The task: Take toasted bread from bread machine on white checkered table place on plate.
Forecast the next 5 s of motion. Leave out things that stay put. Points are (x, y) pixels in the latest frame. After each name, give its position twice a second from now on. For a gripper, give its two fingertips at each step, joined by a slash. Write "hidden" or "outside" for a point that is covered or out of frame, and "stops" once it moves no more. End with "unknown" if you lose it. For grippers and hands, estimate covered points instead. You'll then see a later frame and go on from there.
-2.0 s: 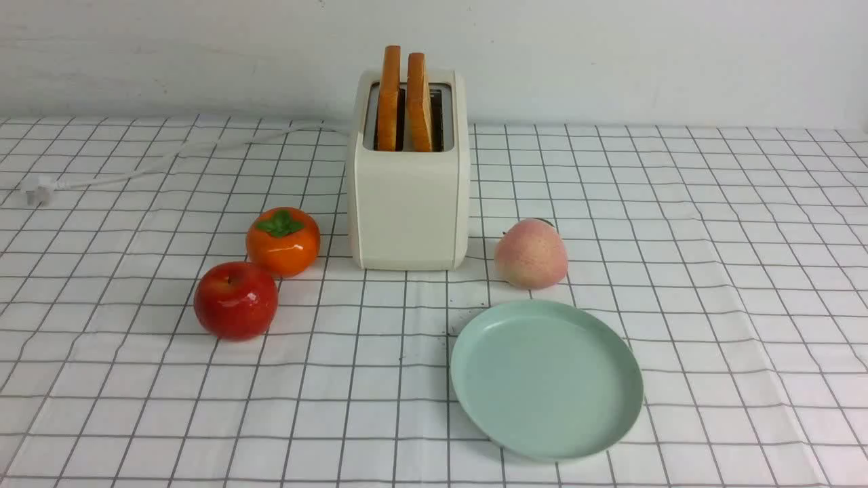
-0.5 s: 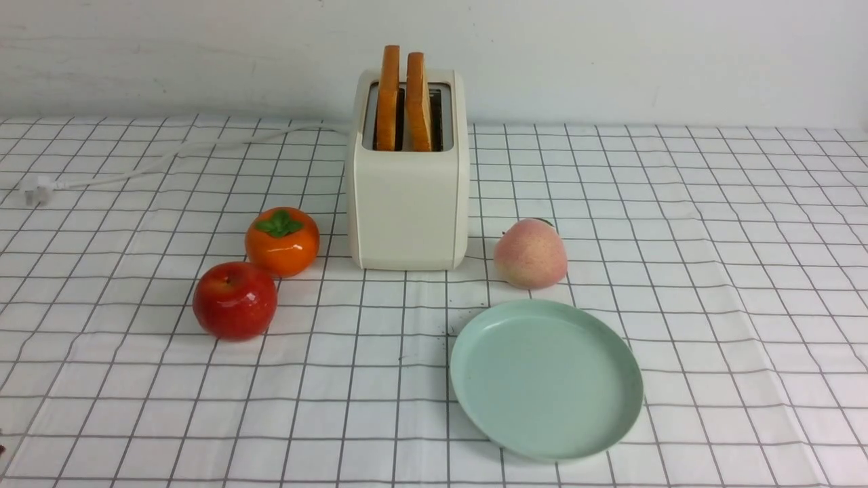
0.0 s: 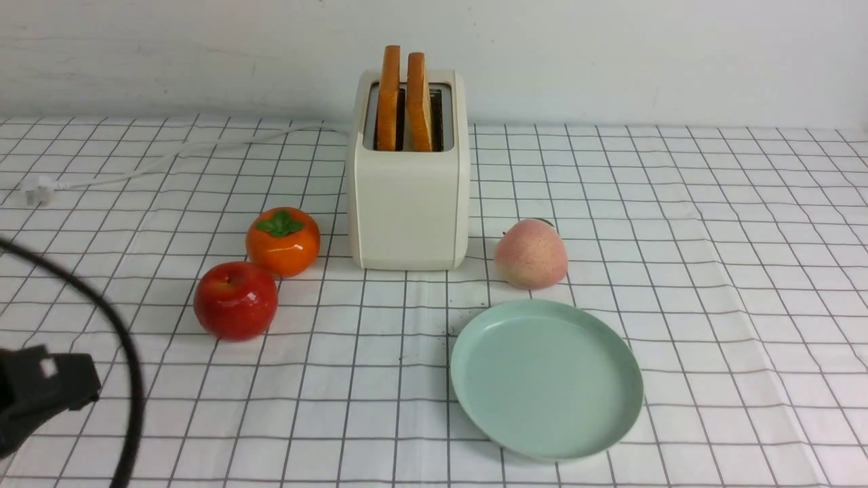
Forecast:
toasted bread slice: (388, 107) (388, 107) (388, 107) (388, 107) (388, 107) (385, 71) (468, 180) (578, 350) (572, 371) (567, 375) (550, 379)
robot's left gripper: (82, 377)/(82, 377) (269, 261)/(269, 261) (355, 122)/(376, 120) (371, 109)/(403, 110) (377, 84)/(407, 85) (385, 84)/(395, 85) outside (558, 301)/(570, 302) (558, 331)/(569, 331) (527, 330)/(580, 334) (488, 181)/(513, 189)

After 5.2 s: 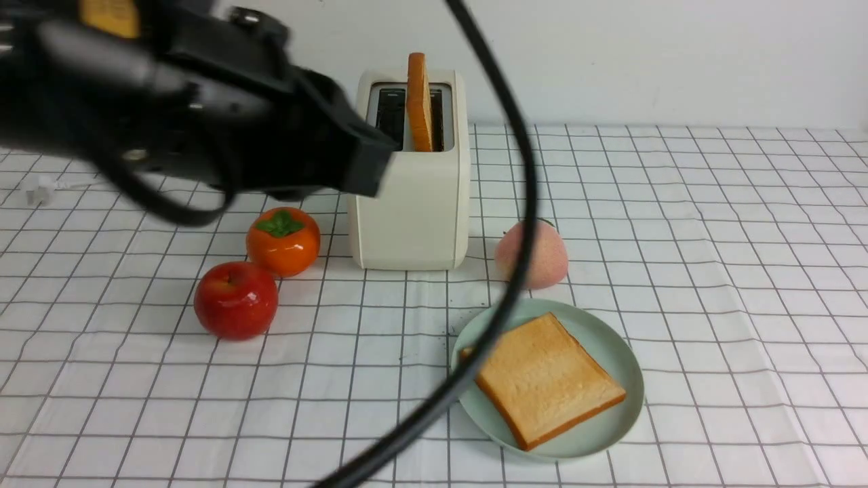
toasted bread slice: (419, 110) (419, 110) (419, 110) (419, 110) (419, 110) (424, 110) (429, 111) (427, 48) (567, 134) (674, 253) (537, 328)
robot's left gripper: (377, 159)/(377, 159) (125, 243)/(125, 243) (128, 279)/(128, 279) (128, 279)/(128, 279) (128, 280)/(128, 280) (128, 282)/(128, 283) (128, 285)/(129, 286) (127, 285)/(129, 286) (127, 286)/(130, 287) (127, 291)/(129, 292) (121, 356)/(124, 358)
robot's right gripper: outside outside outside (861, 349)/(865, 349) (473, 139)/(475, 138) (383, 72)/(423, 69) (416, 93)/(444, 92) (423, 20)/(436, 20) outside (659, 229)/(673, 229) (546, 277)/(554, 281)

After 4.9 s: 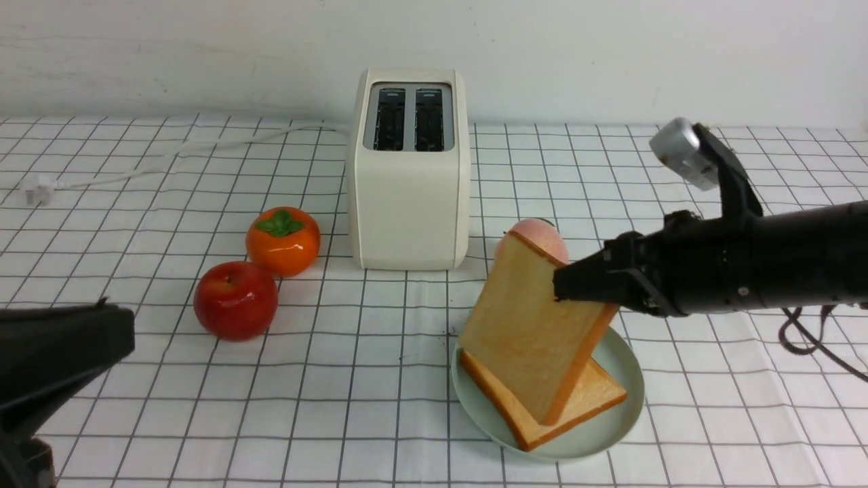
toasted bread slice: (538, 327) (529, 333) (537, 348) (545, 362) stops
robot's left gripper: (125, 326)/(128, 327) (108, 410)/(111, 412) (108, 411)/(113, 414) (109, 410)/(114, 413) (117, 361)/(124, 365) outside outside outside stops
robot's right gripper: (556, 285)/(565, 288) (541, 295)/(549, 299) (545, 313)/(569, 320) (588, 321)/(623, 323) (773, 289)/(794, 289) outside outside outside outside stops

